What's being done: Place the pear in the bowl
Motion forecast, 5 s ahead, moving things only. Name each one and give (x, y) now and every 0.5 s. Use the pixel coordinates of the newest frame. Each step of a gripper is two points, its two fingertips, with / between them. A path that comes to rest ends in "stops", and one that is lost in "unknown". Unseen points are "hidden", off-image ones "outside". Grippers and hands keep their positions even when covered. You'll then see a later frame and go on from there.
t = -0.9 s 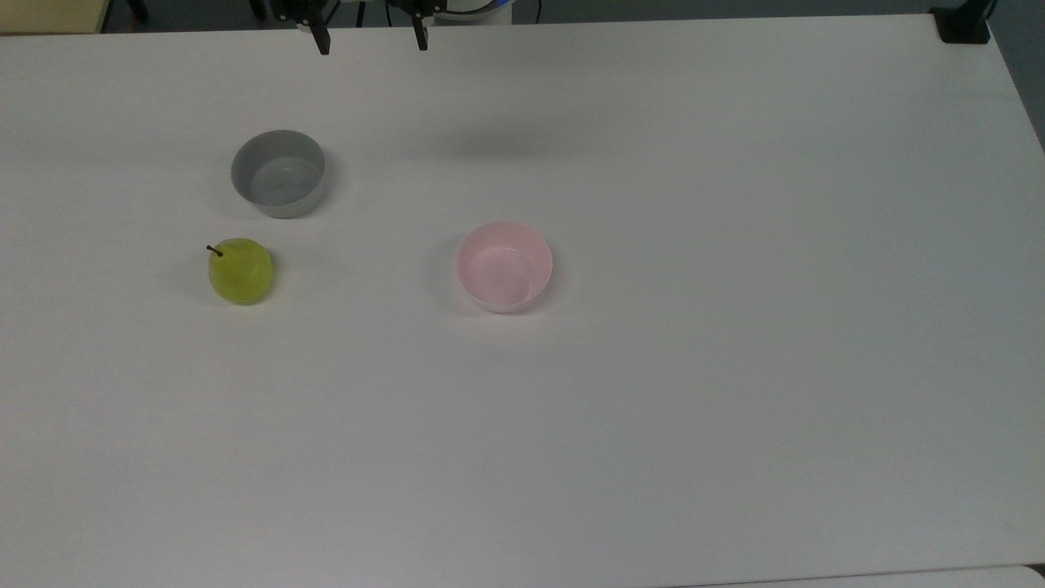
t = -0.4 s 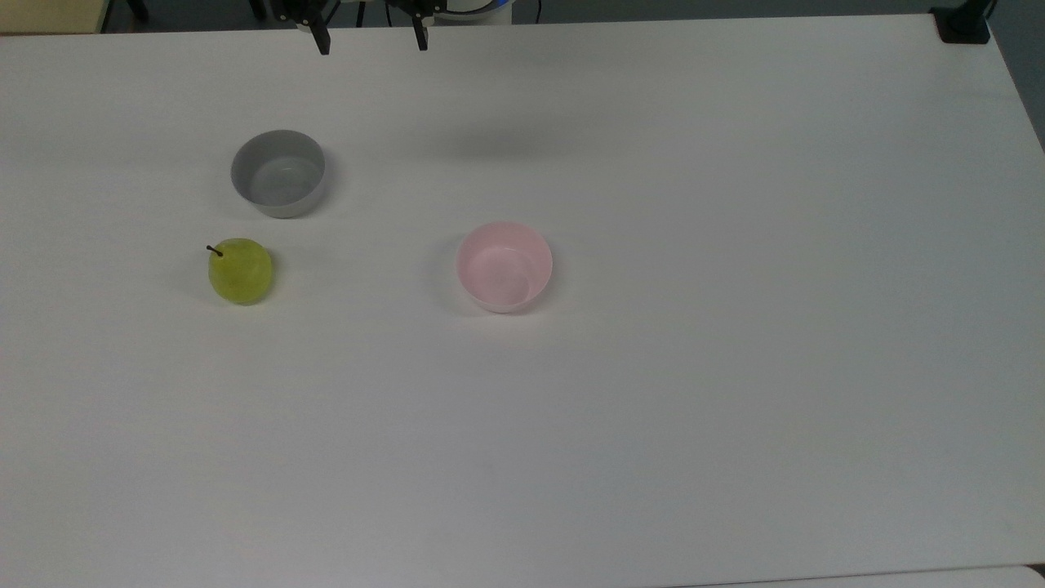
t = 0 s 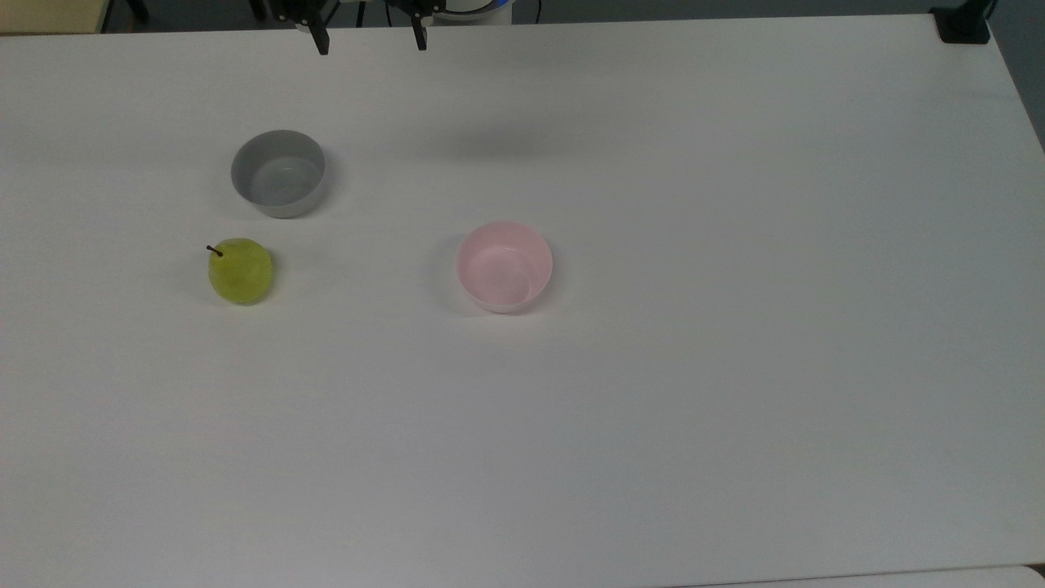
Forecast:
green pear: (240, 271) (240, 271) (240, 271) (240, 271) (240, 271) (240, 271) (240, 271) (242, 270) (252, 253) (279, 229) (383, 201)
gripper: (329, 52)/(418, 46) (287, 54)/(377, 37) (223, 79)/(312, 71) (178, 179)/(264, 176) (176, 223)/(258, 222) (187, 258)/(265, 256) (197, 274)/(268, 275) (210, 279)/(255, 280) (216, 267)/(256, 267) (243, 237)/(285, 235) (353, 199)/(398, 195)

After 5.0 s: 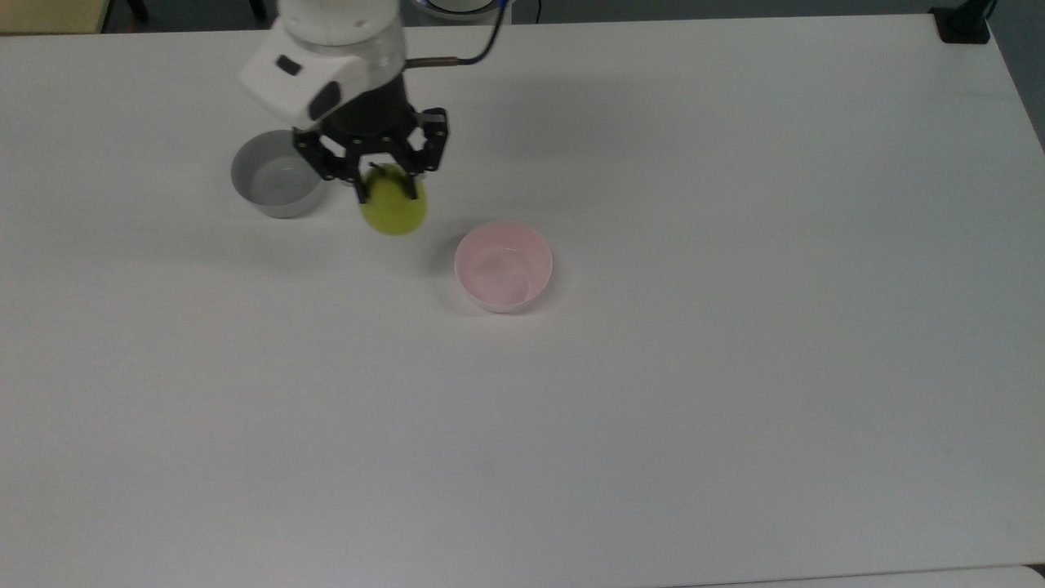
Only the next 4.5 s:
green pear: (392, 199) (474, 211) (504, 247) (503, 265) stops
gripper: (361, 199)/(406, 195) (452, 212)/(495, 209) (486, 249)/(527, 246) (485, 271)/(525, 268) (485, 278)/(523, 275) (469, 273)/(539, 269) (448, 228)/(527, 227) (404, 97)/(491, 105) (352, 24)/(441, 27) (334, 36)/(424, 31)

